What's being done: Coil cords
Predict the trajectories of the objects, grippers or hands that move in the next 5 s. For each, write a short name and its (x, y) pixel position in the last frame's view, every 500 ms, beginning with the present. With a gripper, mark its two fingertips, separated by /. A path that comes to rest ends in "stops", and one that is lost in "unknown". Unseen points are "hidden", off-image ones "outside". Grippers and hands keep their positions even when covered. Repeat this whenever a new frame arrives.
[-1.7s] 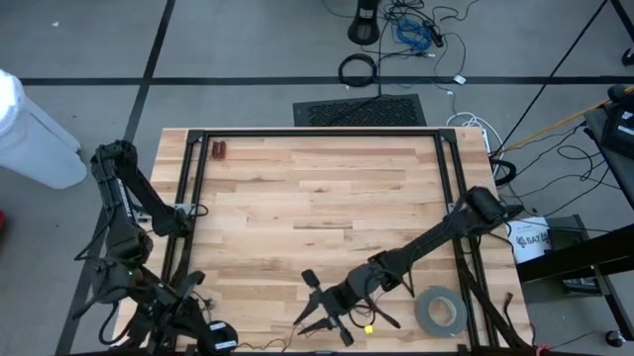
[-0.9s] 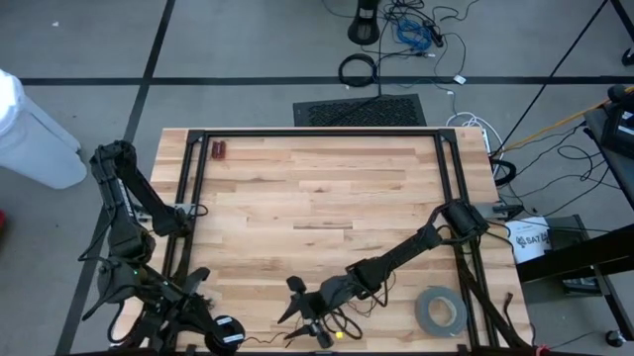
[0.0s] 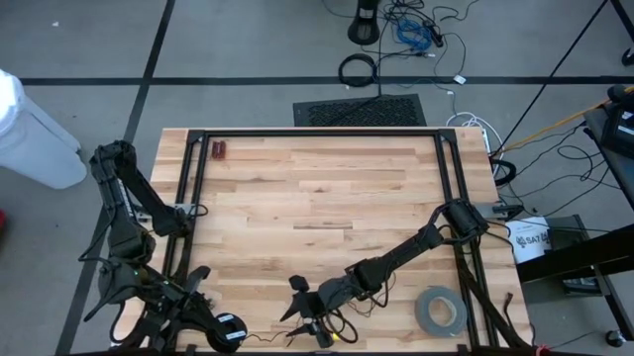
black spool with white label: (227, 332) (248, 306) (250, 311) (252, 310) (256, 308) (264, 301) (274, 293) (284, 284) (291, 288) (296, 301) (299, 294)
thin brown cord: (328, 312) (335, 305) (335, 307) (335, 305) (336, 304) (338, 303) (341, 302) (344, 300) (346, 303) (348, 310) (349, 309)
robot's left gripper: (219, 333)/(219, 334) (239, 309)/(239, 310) (243, 313)/(243, 313) (245, 310)/(245, 310) (250, 307)/(250, 307) (252, 307)/(252, 307) (253, 307)/(253, 307) (264, 298)/(264, 299) (283, 287)/(283, 287) (287, 301)/(287, 301) (289, 292)/(289, 292)
robot's right gripper: (285, 335)/(281, 321) (287, 332)/(283, 319) (299, 327)/(296, 321) (299, 329)/(297, 325) (301, 326)/(295, 315) (304, 327)/(301, 323) (303, 327)/(302, 325) (317, 309)/(312, 300) (363, 283)/(359, 273) (337, 299)/(334, 289) (325, 330)/(320, 320)

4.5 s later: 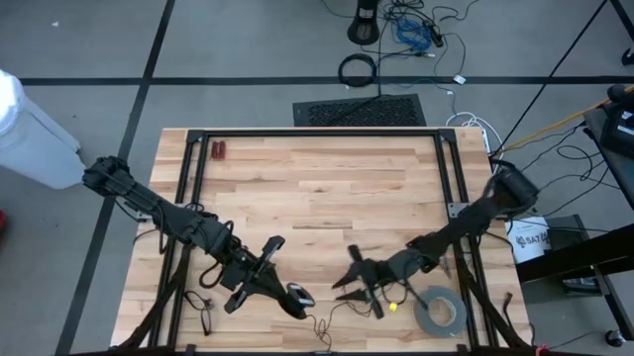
black spool with white label: (296, 301) (299, 294) (301, 286) (300, 287) (301, 287) (297, 301) (291, 319) (296, 319) (304, 315) (310, 307) (312, 296)
thin brown cord: (348, 310) (349, 309) (350, 305) (350, 306) (350, 305) (348, 299) (345, 292) (344, 289) stops
robot's left gripper: (287, 301)/(287, 301) (289, 292)/(289, 292) (291, 286)/(291, 286) (291, 286)/(291, 286) (292, 286)/(292, 286) (281, 301)/(280, 301) (279, 318)/(279, 319) (280, 323)/(280, 323) (294, 314)/(294, 314) (301, 305)/(301, 305) (306, 295)/(306, 296)
robot's right gripper: (337, 299)/(334, 289) (325, 330)/(320, 320) (314, 326)/(310, 317) (318, 333)/(315, 327) (316, 331)/(313, 325) (314, 305)/(314, 305) (302, 271)/(302, 271) (301, 257)/(301, 257) (301, 258)/(301, 258) (306, 259)/(306, 259) (315, 260)/(315, 260)

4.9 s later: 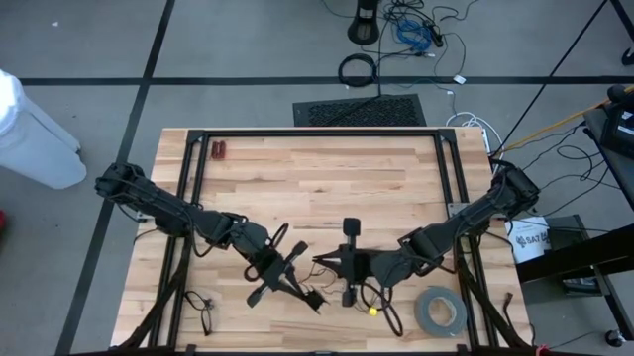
black spool with white label: (314, 300) (306, 281) (298, 262) (290, 265) (287, 269) (285, 271) (285, 271) (285, 270) (285, 270) (284, 274) (263, 293)
robot's left gripper: (305, 298)/(304, 299) (302, 275)/(302, 275) (289, 264)/(289, 264) (279, 268)/(279, 269) (277, 271)/(277, 272) (276, 273)/(276, 274) (276, 273)/(276, 273) (277, 273)/(277, 273) (277, 273)/(277, 273) (276, 275)/(276, 275) (257, 297)/(257, 297)
robot's right gripper: (314, 258)/(314, 258) (323, 268)/(323, 268) (327, 269)/(327, 269) (329, 273)/(329, 273) (331, 276)/(330, 276) (332, 277)/(331, 272) (327, 292)/(325, 287) (319, 295)/(315, 282) (314, 294)/(310, 281) (301, 290)/(299, 283) (306, 281)/(306, 281)

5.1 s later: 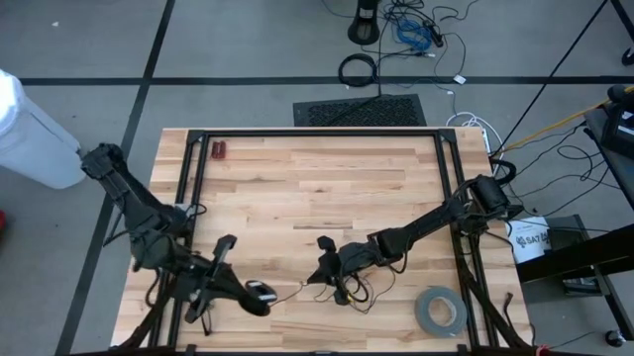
robot's right gripper: (307, 281)/(307, 281) (325, 276)/(325, 276) (330, 284)/(330, 283) (336, 287)/(334, 279) (316, 297)/(312, 287) (300, 313)/(294, 303) (298, 316)/(292, 306) (304, 304)/(301, 293) (296, 310)/(291, 299) (294, 311)/(289, 301) (289, 310)/(286, 303)

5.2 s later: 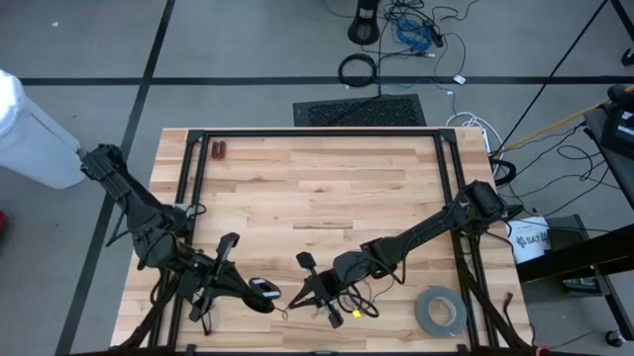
black spool with white label: (262, 295) (263, 326) (272, 330) (291, 312) (293, 294) (287, 283) (278, 277) (273, 274) stops
thin brown cord: (337, 298) (336, 291) (334, 283) stops
robot's left gripper: (253, 297)/(253, 297) (253, 325)/(253, 325) (263, 328)/(263, 328) (279, 312)/(279, 313) (284, 290)/(283, 290) (284, 280)/(284, 281) (267, 278)/(267, 279) stops
robot's right gripper: (289, 306)/(288, 306) (289, 279)/(289, 279) (287, 264)/(287, 264) (287, 273)/(287, 273) (298, 282)/(298, 282) (309, 287)/(309, 287) (318, 292)/(318, 292) (325, 296)/(325, 296) (318, 301)/(317, 299) (309, 297)/(307, 278) (297, 296)/(294, 280)

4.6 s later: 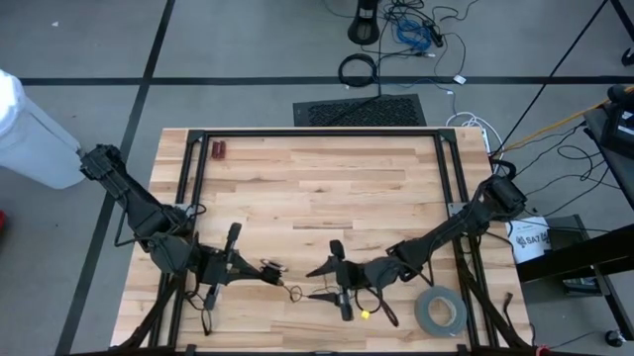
black spool with white label: (271, 273) (273, 272) (270, 281) (262, 293) (262, 306) (265, 321) (280, 320) (295, 317) (302, 302) (302, 284) (298, 267)
robot's left gripper: (263, 276)/(263, 276) (264, 276)/(264, 276) (262, 279)/(262, 280) (247, 302)/(247, 302) (252, 311)/(252, 311) (253, 324)/(252, 324) (266, 326)/(266, 326) (282, 318)/(282, 318) (292, 303)/(292, 303) (293, 288)/(293, 288) (290, 269)/(290, 269)
robot's right gripper: (307, 295)/(306, 276) (295, 295)/(293, 279) (298, 290)/(298, 290) (301, 287)/(301, 287) (296, 283)/(296, 283) (284, 276)/(284, 276) (280, 264)/(280, 264) (283, 270)/(283, 270) (293, 275)/(293, 275) (308, 268)/(308, 268) (311, 264)/(311, 264)

